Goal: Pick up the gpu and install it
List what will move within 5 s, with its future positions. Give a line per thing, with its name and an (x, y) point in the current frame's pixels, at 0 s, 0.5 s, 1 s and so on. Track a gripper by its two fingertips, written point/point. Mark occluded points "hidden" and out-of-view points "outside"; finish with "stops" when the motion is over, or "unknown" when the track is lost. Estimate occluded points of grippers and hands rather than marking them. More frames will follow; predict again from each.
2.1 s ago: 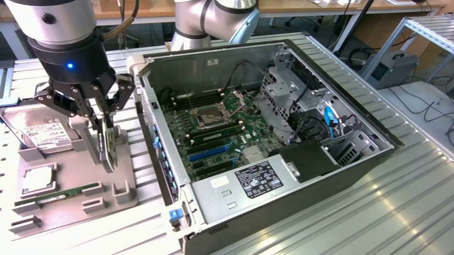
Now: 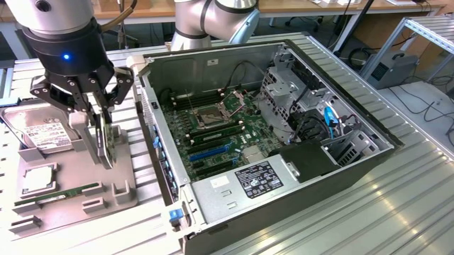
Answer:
graphics card: (105, 137) (105, 136) (104, 135) (104, 134) (104, 133) (104, 132) (103, 131) (103, 130) stops
gripper: (108, 119)/(97, 121) (108, 119)/(96, 120) (107, 117)/(96, 119) (107, 117)/(96, 118) (107, 116)/(95, 117) (106, 114)/(95, 116) (106, 114)/(94, 116) (106, 113)/(94, 115) stops

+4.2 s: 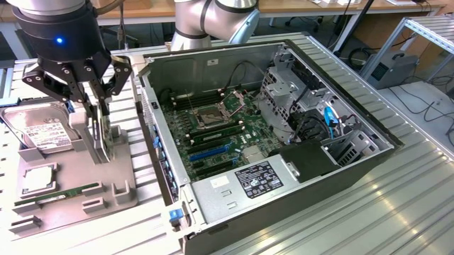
graphics card: (102, 129) (102, 128) (101, 127) (101, 126) (101, 125) (100, 124) (100, 123) (99, 121) (99, 119) (98, 117) (97, 115)
gripper: (105, 112)/(94, 113) (105, 110)/(93, 112) (105, 109)/(93, 111) (104, 108)/(92, 110) (104, 107)/(92, 109) (103, 106)/(91, 108) (103, 105)/(91, 106) (102, 103)/(90, 105) (102, 101)/(89, 103) (101, 99)/(88, 100) (100, 96)/(88, 98)

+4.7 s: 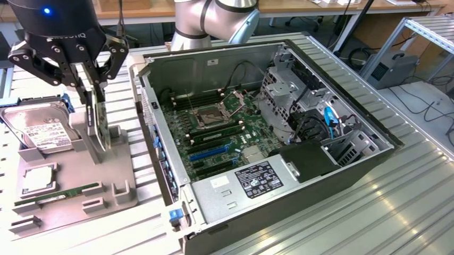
graphics card: (97, 116) (96, 114) (95, 112) (94, 110) (94, 108) (93, 106) (92, 104) (92, 102) (94, 102) stops
gripper: (100, 98)/(88, 99) (100, 96)/(87, 97) (99, 94)/(86, 95) (98, 91)/(85, 93) (97, 89)/(84, 90) (96, 86)/(83, 88) (96, 83)/(82, 85) (95, 81)/(81, 83) (95, 81)/(81, 83) (96, 81)/(82, 83) (99, 81)/(86, 83)

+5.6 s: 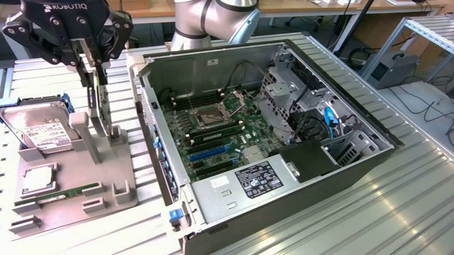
graphics card: (99, 101) (104, 100) (108, 99) (113, 98) (122, 97) (147, 92) (173, 88) (178, 87) (182, 87) (185, 86) (188, 85)
gripper: (104, 80)/(90, 82) (108, 80)/(95, 81) (113, 79)/(101, 80) (117, 78)/(105, 80) (122, 78)/(109, 79) (153, 73)/(141, 75) (174, 70)/(163, 71) (179, 69)/(168, 71) (182, 69)/(171, 70) (185, 69)/(174, 70) (187, 69)/(177, 70)

